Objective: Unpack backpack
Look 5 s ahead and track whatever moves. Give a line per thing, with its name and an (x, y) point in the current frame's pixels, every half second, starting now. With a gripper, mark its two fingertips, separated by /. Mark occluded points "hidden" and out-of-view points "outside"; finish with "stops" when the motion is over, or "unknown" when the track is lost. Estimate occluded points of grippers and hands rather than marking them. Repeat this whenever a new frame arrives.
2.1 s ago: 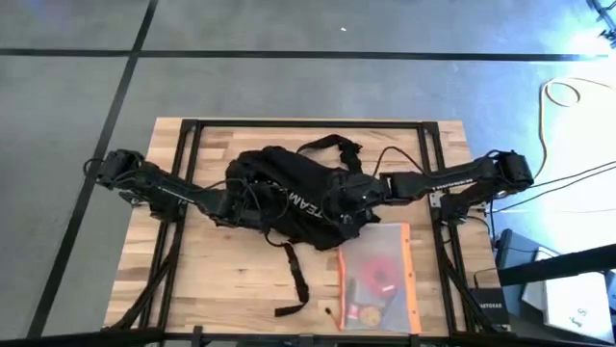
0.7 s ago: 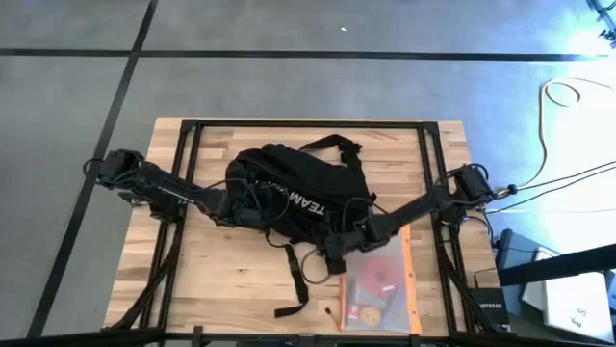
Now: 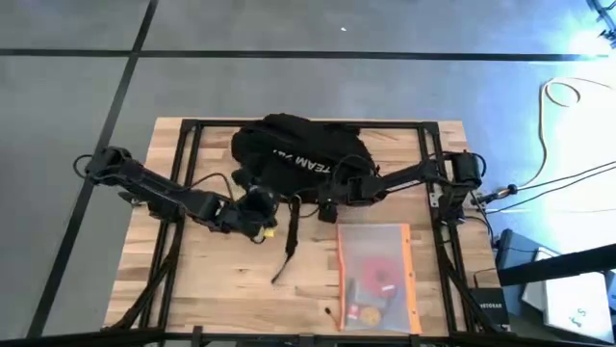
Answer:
translucent pouch with orange trim: (377, 278) (377, 278) (377, 278) (377, 278) (378, 278) (379, 278) (379, 279) (379, 280) (374, 271) (366, 258) (365, 258)
left gripper: (276, 188)/(282, 196) (284, 219)/(287, 229) (306, 254)/(307, 258) (333, 255)/(328, 265) (352, 243)/(343, 258) (353, 245)/(342, 258) (352, 247)/(342, 257) (350, 248)/(345, 253) (344, 243)/(342, 244) (332, 233)/(330, 236) (320, 234)/(319, 237)
right gripper: (310, 193)/(312, 198) (318, 206)/(318, 214) (331, 225)/(330, 240) (348, 255)/(351, 270) (357, 251)/(359, 266) (359, 251)/(361, 265) (360, 251)/(363, 265) (360, 251)/(363, 265) (360, 249)/(362, 264) (354, 254)/(356, 268) (340, 268)/(343, 284)

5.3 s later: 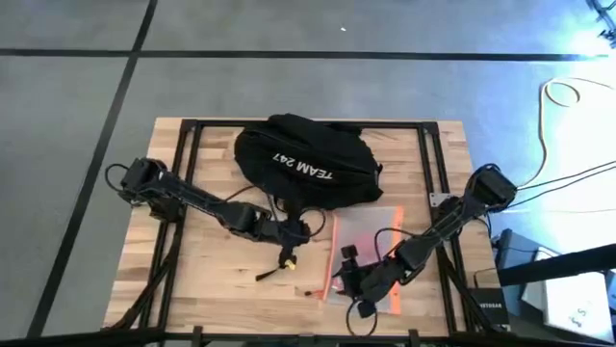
left gripper: (313, 234)/(312, 238) (308, 255)/(307, 258) (298, 270)/(297, 272) (298, 275)/(297, 278) (302, 274)/(300, 279) (305, 274)/(303, 281) (317, 278)/(313, 295) (320, 267)/(318, 286) (325, 260)/(323, 279) (325, 261)/(324, 274) (324, 263)/(323, 268)
right gripper: (332, 277)/(336, 293) (326, 291)/(331, 307) (322, 297)/(327, 311) (323, 293)/(326, 304) (324, 288)/(327, 296) (324, 283)/(327, 288) (324, 282)/(326, 285) (326, 285)/(329, 289) (326, 276)/(328, 280) (325, 271)/(327, 275) (325, 278)/(327, 282)

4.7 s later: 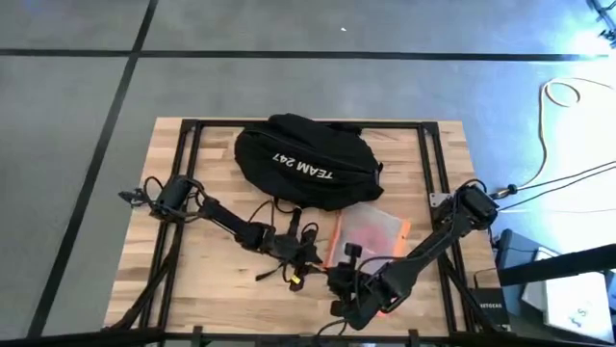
left gripper: (323, 262)/(323, 272) (324, 264)/(323, 266) (323, 259)/(322, 262) (322, 254)/(321, 257) (321, 249)/(320, 252) (319, 243)/(318, 246) (317, 237)/(316, 240) (315, 234)/(314, 237) (317, 240)/(315, 244) (321, 254)/(317, 262) (325, 268)/(320, 280)
right gripper: (325, 271)/(327, 275) (325, 282)/(327, 286) (343, 287)/(345, 290) (361, 291)/(362, 295) (376, 296)/(377, 299) (381, 302)/(382, 305) (385, 307)/(386, 310) (390, 306)/(391, 308) (392, 302)/(393, 304) (389, 301)/(390, 304) (386, 301)/(387, 304)

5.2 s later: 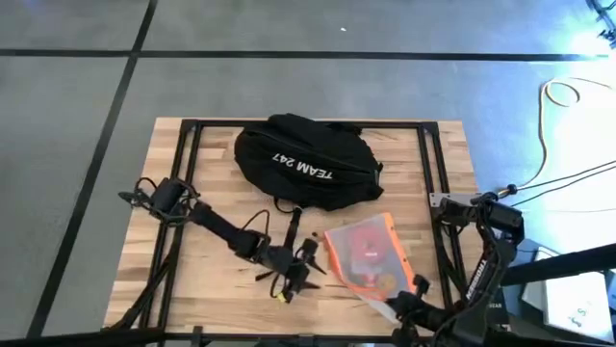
left gripper: (327, 274)/(321, 287) (332, 273)/(328, 283) (334, 274)/(330, 281) (340, 267)/(336, 274) (343, 263)/(339, 272) (347, 260)/(343, 272) (346, 260)/(342, 273) (346, 258)/(341, 272) (346, 257)/(341, 268) (346, 257)/(342, 264) (344, 256)/(342, 260)

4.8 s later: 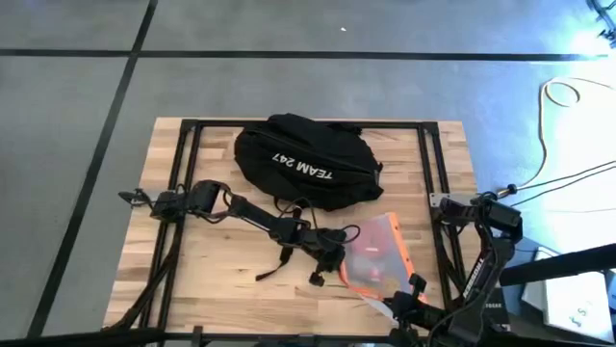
black pen: hidden hidden (342, 252) (329, 249) (307, 241) (281, 232) (257, 225) (245, 223) stops
left gripper: (346, 257)/(344, 261) (342, 255)/(340, 258) (334, 252)/(333, 255) (320, 247)/(319, 251) (299, 239)/(298, 243) (273, 231)/(273, 235) (250, 225)/(250, 228) (240, 222)/(240, 226) (244, 222)/(244, 229) (255, 225)/(255, 234) (298, 241)/(298, 251)

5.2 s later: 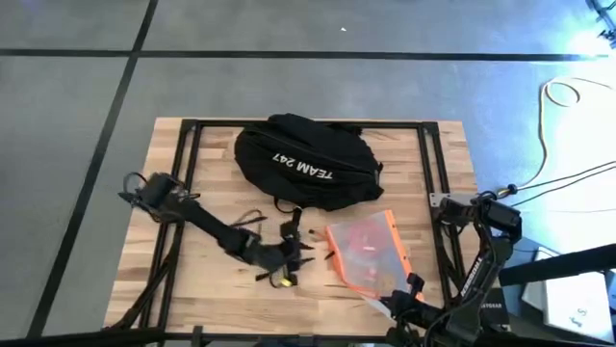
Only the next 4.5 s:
slim black pen: (342, 246) (342, 246) (342, 246) (342, 246) (342, 246) (342, 246) (343, 246) (342, 246) (338, 246) (324, 252)
left gripper: (315, 248)/(315, 258) (327, 249)/(324, 260) (330, 249)/(328, 259) (331, 249)/(329, 259) (333, 249)/(331, 258) (333, 250)/(332, 256) (333, 251)/(332, 254) (332, 250)/(331, 253) (328, 248)/(327, 251) (314, 253)/(314, 255)

